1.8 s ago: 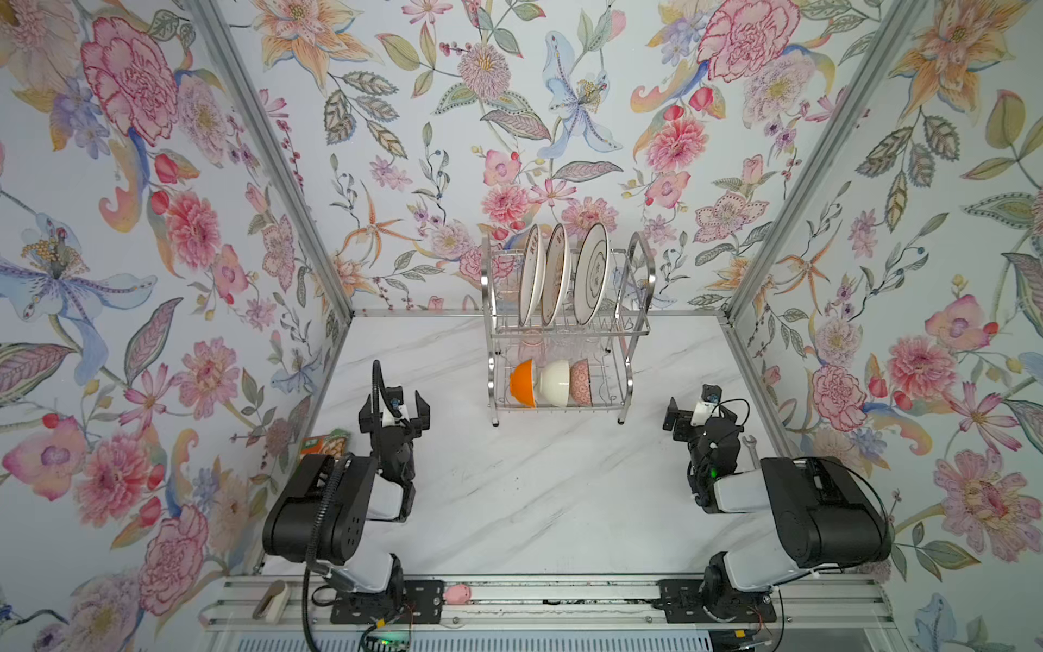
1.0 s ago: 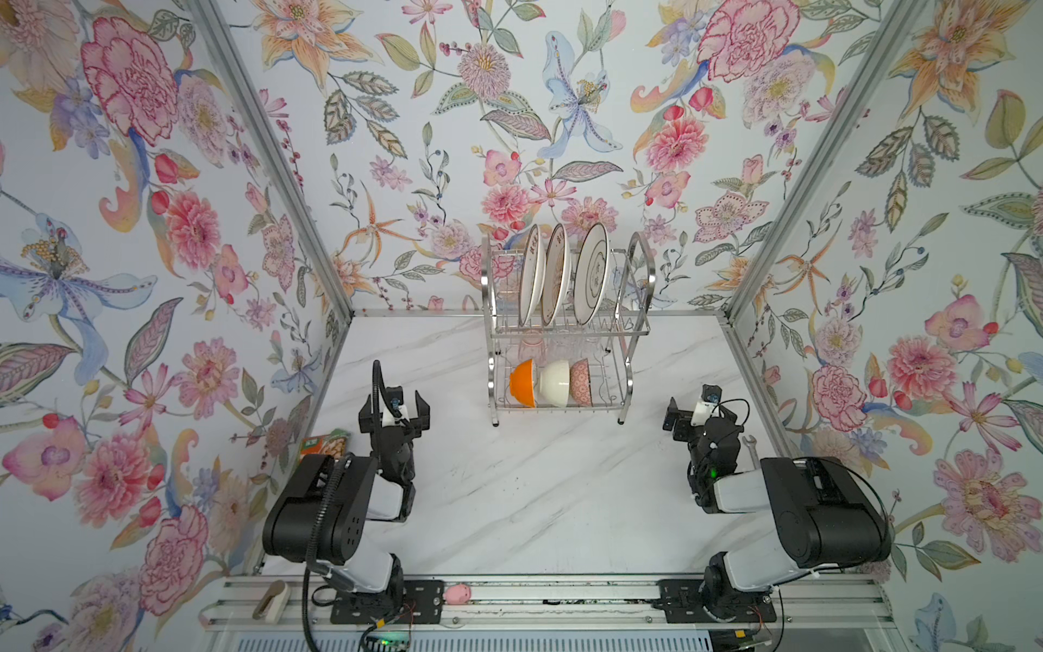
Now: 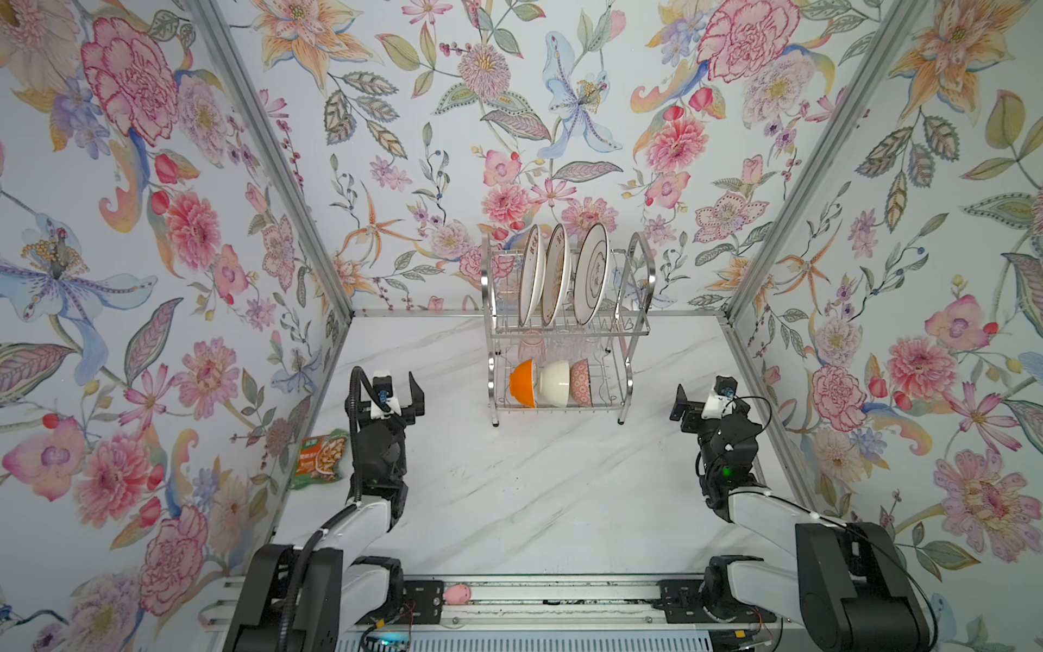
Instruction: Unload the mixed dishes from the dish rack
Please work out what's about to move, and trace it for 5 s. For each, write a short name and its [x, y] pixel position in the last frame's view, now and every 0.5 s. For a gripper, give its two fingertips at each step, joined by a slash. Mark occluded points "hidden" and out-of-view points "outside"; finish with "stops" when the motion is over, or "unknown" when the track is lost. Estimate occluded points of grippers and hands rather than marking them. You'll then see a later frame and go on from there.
robot's left gripper: [361, 378]/[410, 374] [387, 358]/[437, 370] [445, 376]/[484, 403] [465, 383]/[500, 411] [467, 380]/[502, 408] [473, 384]/[508, 412] stops
robot's right gripper: [680, 386]/[725, 391] [665, 383]/[709, 374] [610, 408]/[639, 387] [596, 406]/[613, 395] [581, 391]/[595, 381] [576, 391]/[587, 384] [574, 392]/[581, 387] [573, 389]/[578, 384] stops

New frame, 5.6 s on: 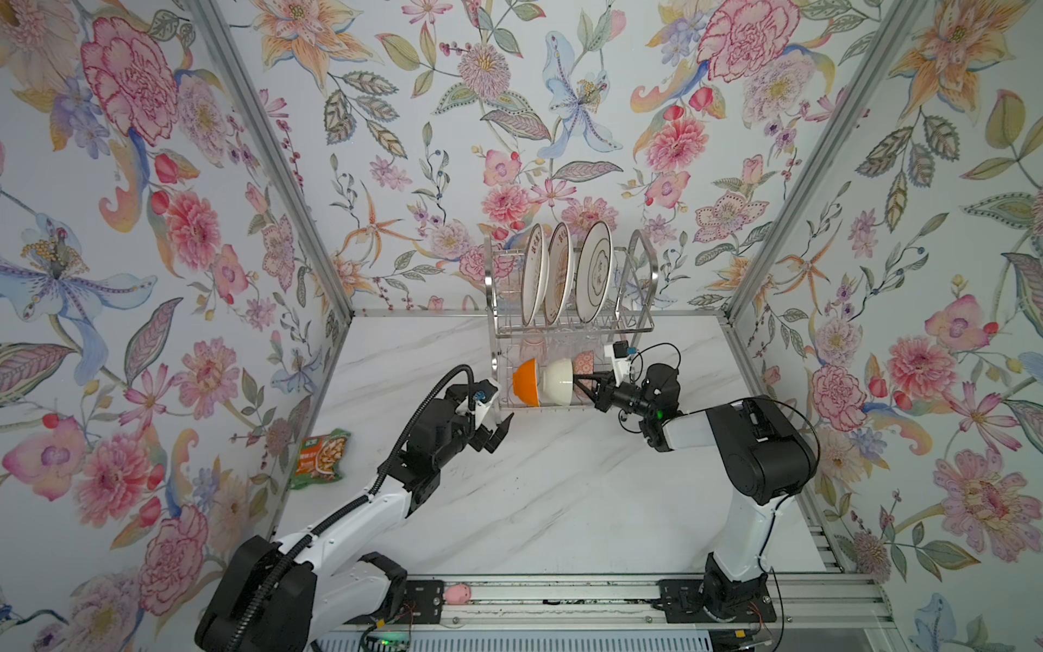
pink patterned bowl: [583, 375] [591, 370] [599, 367] [603, 372] [590, 394] [550, 423] [515, 452] [510, 460] stops
robot's left gripper: [478, 386]/[512, 415] [477, 385]/[511, 414] [478, 382]/[512, 411] [474, 374]/[511, 402] [418, 357]/[464, 375] [393, 364]/[439, 370] [374, 367]/[421, 366] [370, 369]/[416, 367] [374, 374]/[419, 373] stops
robot's right gripper: [573, 376]/[575, 375] [578, 367]/[580, 366] [586, 370]/[588, 368] [588, 382]/[591, 380] [580, 413]/[582, 410] [542, 455]/[542, 450] [520, 485]/[519, 481] [517, 490]/[516, 486] [514, 490]/[513, 486] [515, 495]/[512, 488] [515, 500]/[509, 481]

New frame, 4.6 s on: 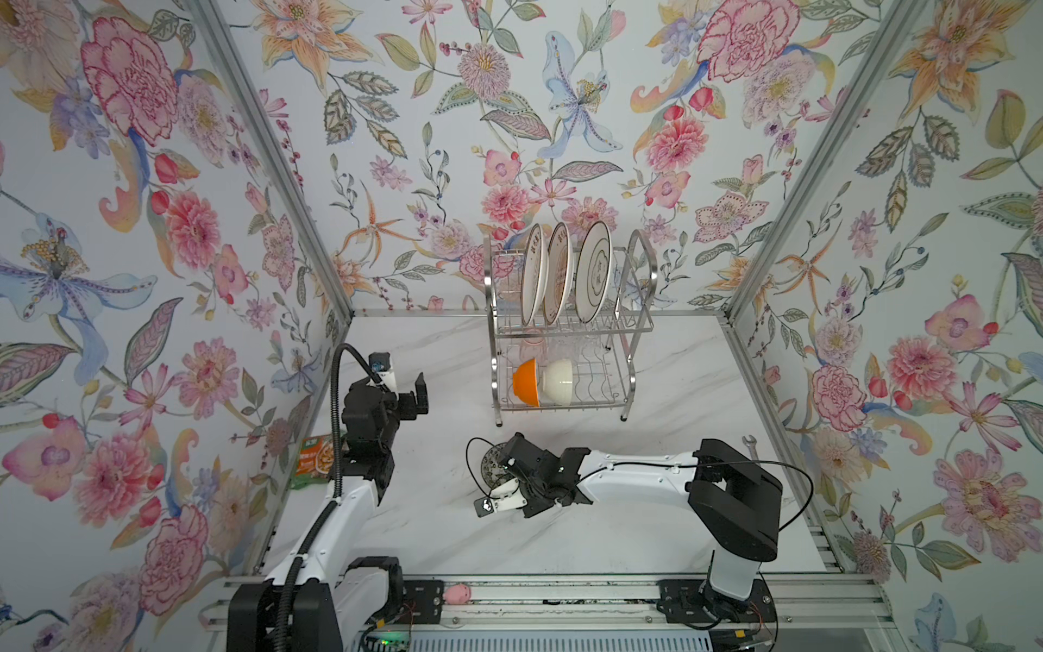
robot's left gripper: [375, 376]/[420, 376] [374, 373]/[420, 373] [392, 353]/[438, 367] [411, 355]/[454, 377] [458, 379]/[492, 409] [468, 382]/[501, 411] stops
robot's right gripper: [514, 495]/[510, 486] [514, 499]/[508, 478] [516, 454]/[518, 430] [558, 417]/[572, 401] [574, 398]/[588, 389] [566, 389]/[578, 383] [557, 386]/[565, 383] [552, 381]/[559, 379] stops

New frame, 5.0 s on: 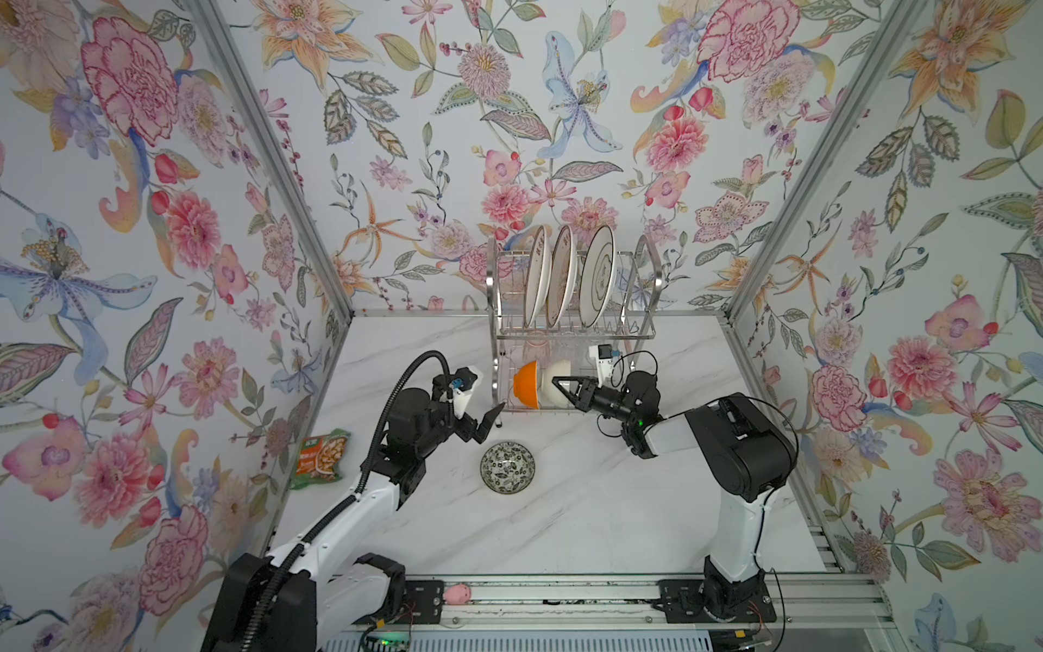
cream bowl: [556, 383] [556, 382] [555, 378] [556, 367] [563, 370] [562, 380] [549, 398] [530, 428] [518, 446] [508, 462] [507, 463]
robot's left gripper: [470, 376]/[503, 405] [468, 376]/[502, 404] [468, 373]/[502, 400] [468, 374]/[503, 400] [468, 372]/[503, 399] [460, 358]/[498, 386] [427, 350]/[469, 372] [406, 355]/[448, 368] [398, 358]/[440, 369] stops
robot's right gripper: [553, 380]/[554, 379] [552, 377]/[553, 377] [550, 376]/[551, 376] [552, 363]/[553, 362] [557, 369]/[558, 368] [561, 389]/[562, 387] [540, 419]/[542, 416] [527, 467]/[527, 463] [513, 482]/[512, 478] [511, 489]/[510, 485] [511, 490]/[510, 486]

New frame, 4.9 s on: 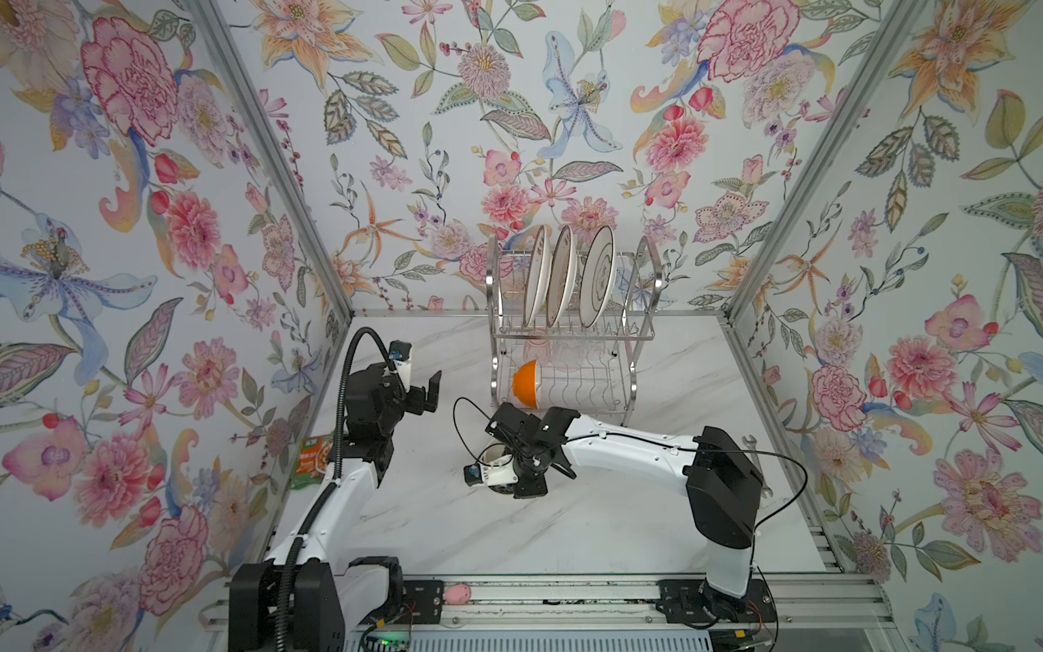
robot's left gripper: [396, 362]/[439, 373] [396, 362]/[439, 373] [395, 357]/[438, 370] [405, 355]/[447, 374] [426, 361]/[463, 389] [440, 378]/[474, 407] [449, 383]/[481, 412] [454, 385]/[486, 414] [452, 384]/[484, 413] stops
robot's right gripper: [511, 490]/[510, 486] [510, 494]/[508, 483] [505, 484]/[504, 464] [523, 437]/[530, 419] [541, 403]/[553, 392] [536, 394]/[547, 387] [526, 388]/[535, 382] [522, 389]/[528, 385] stops

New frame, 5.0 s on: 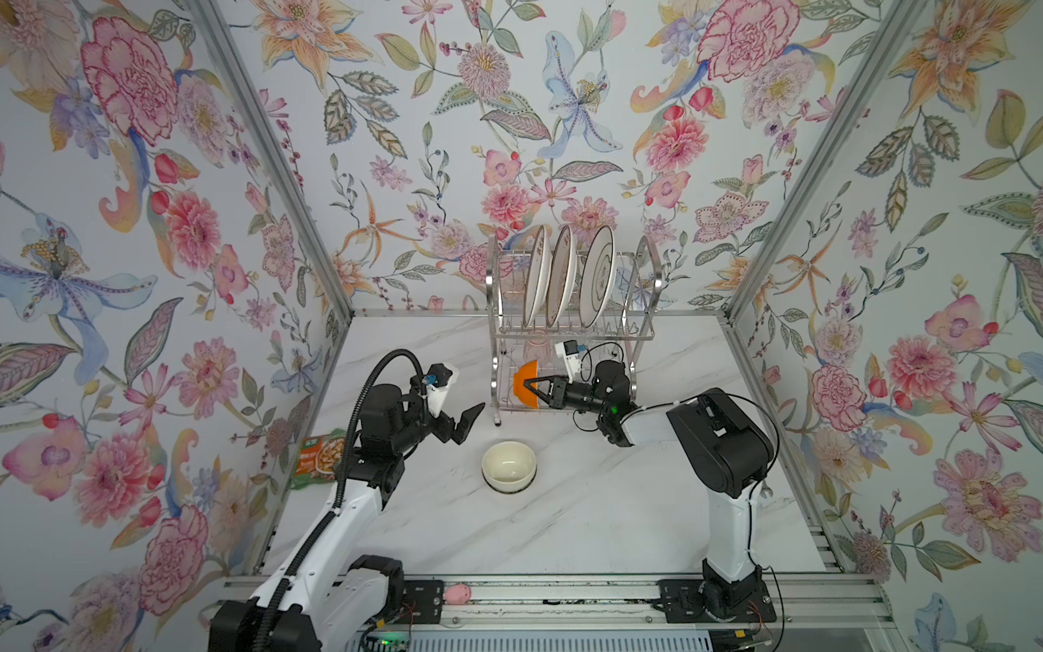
orange bowl: [526, 385] [525, 380] [525, 377] [526, 375] [530, 377] [529, 390] [520, 422] [514, 448] [511, 459] stops
robot's left gripper: [450, 378]/[484, 405] [451, 377]/[485, 404] [451, 374]/[485, 401] [449, 372]/[484, 400] [439, 368]/[477, 394] [428, 355]/[469, 378] [414, 345]/[457, 359] stops
robot's right gripper: [525, 383]/[525, 382] [526, 379]/[527, 379] [525, 374]/[525, 374] [527, 375]/[527, 375] [533, 377]/[533, 376] [529, 400]/[530, 398] [521, 447]/[522, 444] [511, 471]/[511, 468] [511, 484]/[511, 481] [507, 484]/[507, 479] [508, 490]/[508, 470]

